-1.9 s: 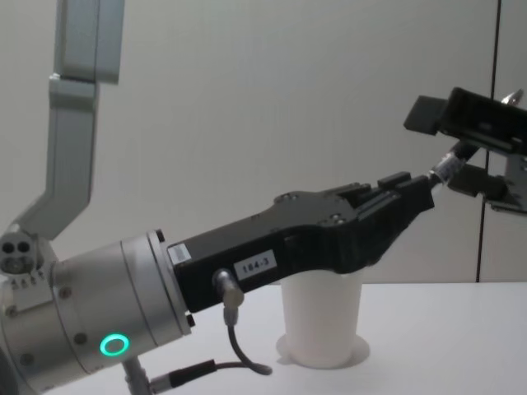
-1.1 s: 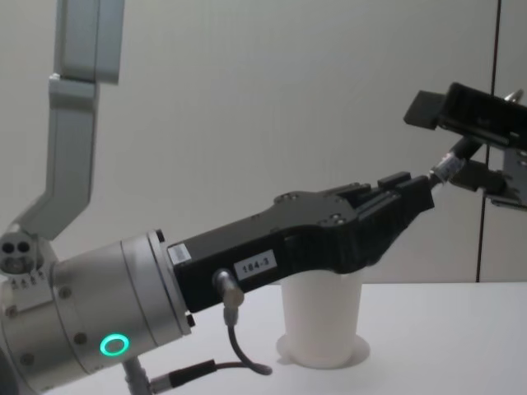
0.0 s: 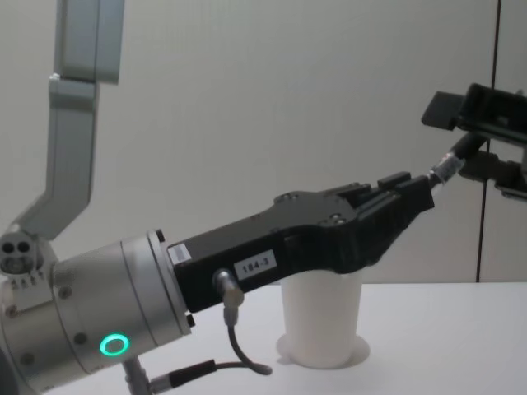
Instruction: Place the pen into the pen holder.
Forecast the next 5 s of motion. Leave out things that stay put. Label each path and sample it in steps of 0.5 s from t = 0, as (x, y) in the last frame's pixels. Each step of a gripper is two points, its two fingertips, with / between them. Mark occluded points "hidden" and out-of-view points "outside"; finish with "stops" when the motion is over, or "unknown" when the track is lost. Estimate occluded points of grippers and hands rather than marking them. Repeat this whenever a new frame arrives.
black pen with silver tip: (436, 179) (438, 184) (441, 189) (441, 189) (441, 189) (466, 179) (492, 169) (490, 106) (466, 84) (440, 96) (401, 123)
left gripper: (411, 187)/(430, 192) (411, 187)/(429, 192) (411, 187)/(429, 192) (406, 184)/(443, 193) (392, 181)/(464, 199) (389, 181)/(466, 200) stops
right gripper: (429, 108)/(461, 163) (439, 118)/(459, 154) (449, 129)/(457, 145) (449, 129)/(457, 145) (449, 129)/(457, 145) (474, 122)/(483, 136) (500, 114)/(509, 128) (500, 49)/(509, 62) (470, 27)/(483, 36) (431, 55)/(446, 59) (390, 90)/(405, 91)

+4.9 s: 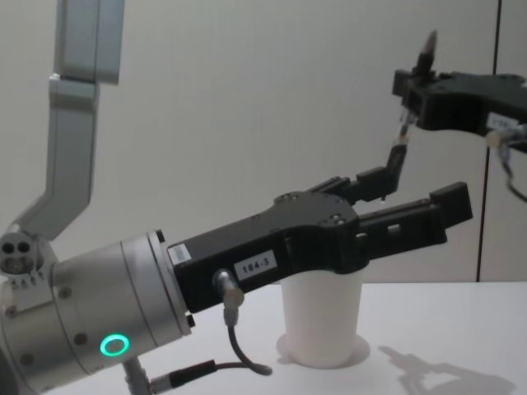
black pen with silver tip: (408, 116) (372, 150) (356, 175) hidden hidden hidden hidden hidden hidden hidden (338, 290)
left gripper: (386, 180)/(469, 200) (386, 180)/(469, 200) (386, 180)/(469, 200) (386, 180)/(469, 200) (386, 180)/(469, 200) (386, 180)/(469, 200) (386, 180)/(469, 200) (378, 184)/(459, 203) (345, 193)/(423, 213) (304, 198)/(381, 218) (267, 195)/(343, 217)
right gripper: (397, 83)/(413, 84) (361, 118)/(376, 118) (342, 149)/(360, 148) (322, 164)/(359, 159) (311, 165)/(372, 159) (342, 147)/(411, 145) (391, 133)/(463, 137) (417, 151)/(490, 152) (446, 202)/(520, 194) (454, 217)/(525, 207) (454, 217)/(525, 207)

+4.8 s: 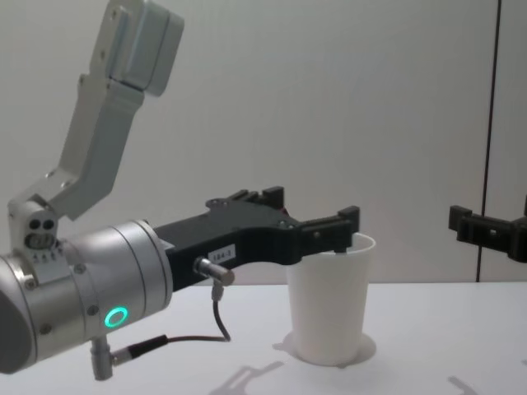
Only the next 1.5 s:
left gripper: (280, 198)/(356, 219) (247, 190)/(323, 213) (214, 182)/(290, 207) (188, 176)/(264, 202)

